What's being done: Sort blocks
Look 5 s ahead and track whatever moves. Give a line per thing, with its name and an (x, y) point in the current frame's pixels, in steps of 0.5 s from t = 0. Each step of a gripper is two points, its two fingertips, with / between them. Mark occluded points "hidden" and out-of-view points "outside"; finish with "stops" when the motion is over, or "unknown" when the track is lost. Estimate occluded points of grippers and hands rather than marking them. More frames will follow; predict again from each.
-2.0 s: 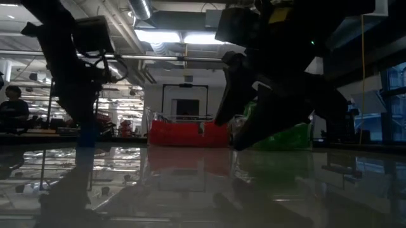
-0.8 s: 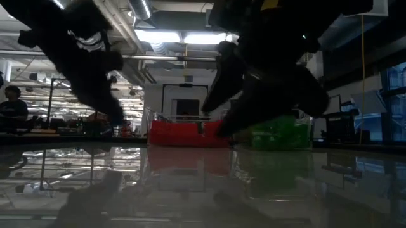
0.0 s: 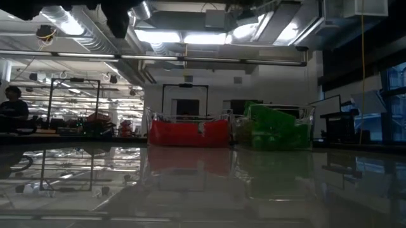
robot's left gripper: outside outside outside outside outside (180, 3)/outside (177, 23)/(171, 6) (175, 29)/(169, 14) (175, 30)/(170, 15) (164, 53)/(156, 42) (118, 101)/(108, 97)
robot's right gripper: outside outside outside outside outside outside outside outside outside outside (247, 47)/(233, 33)

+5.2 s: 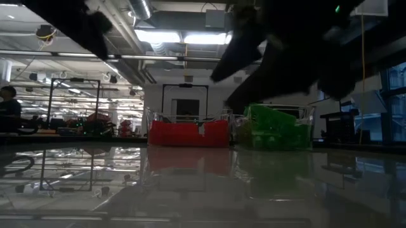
blue studded block: hidden hidden hidden hidden hidden hidden (1, 142) (2, 143) (7, 144) (10, 143) (11, 144)
robot's left gripper: (112, 62)/(97, 52) (63, 66)/(40, 51) outside outside outside outside outside outside outside (3, 111)/outside outside
robot's right gripper: (226, 90)/(213, 67) (205, 111)/(191, 81) (201, 106)/(188, 77) (196, 103)/(184, 74) (196, 103)/(184, 74) (196, 103)/(184, 74) (197, 103)/(185, 74) stops

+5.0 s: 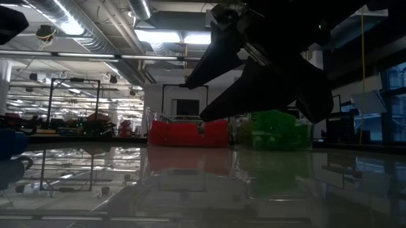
blue studded block: (11, 144) (12, 144) (13, 144) (17, 133) (18, 108) (72, 24) (138, 1) hidden hidden hidden hidden
robot's left gripper: outside (5, 112)/outside (9, 129)/outside (23, 129)/(15, 133) (29, 100)/(28, 100) (84, 11)/(84, 10) outside outside outside outside outside
robot's right gripper: (197, 106)/(185, 77) (197, 107)/(184, 78) (197, 107)/(184, 78) (197, 108)/(184, 78) (194, 106)/(181, 78) (139, 32)/(147, 22) outside outside outside outside (359, 49)/(341, 48)

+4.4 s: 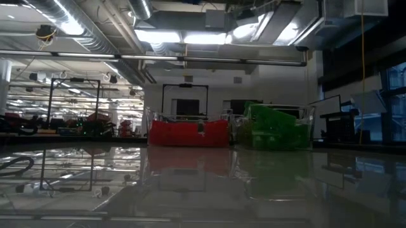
robot's left gripper: outside outside (70, 5)/outside (69, 12)/(58, 3) (73, 29)/(62, 19) outside outside outside outside outside outside
robot's right gripper: outside (323, 42)/(308, 40) outside outside outside/(374, 6) (263, 21)/(232, 9) (228, 88)/(202, 63) stops

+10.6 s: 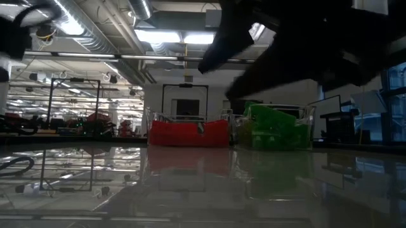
long blue block: hidden (36, 14) (85, 5) (129, 4) (134, 5) hidden (344, 22) hidden hidden hidden hidden
robot's left gripper: outside (34, 32)/outside (97, 1)/outside outside (145, 3)/outside outside outside (118, 19)/outside (120, 19)/outside (136, 24)/(124, 12) (154, 12)/(154, 12)
robot's right gripper: (224, 86)/(198, 62) outside outside outside outside outside outside outside outside (334, 19)/(310, 23) (260, 42)/(259, 41)

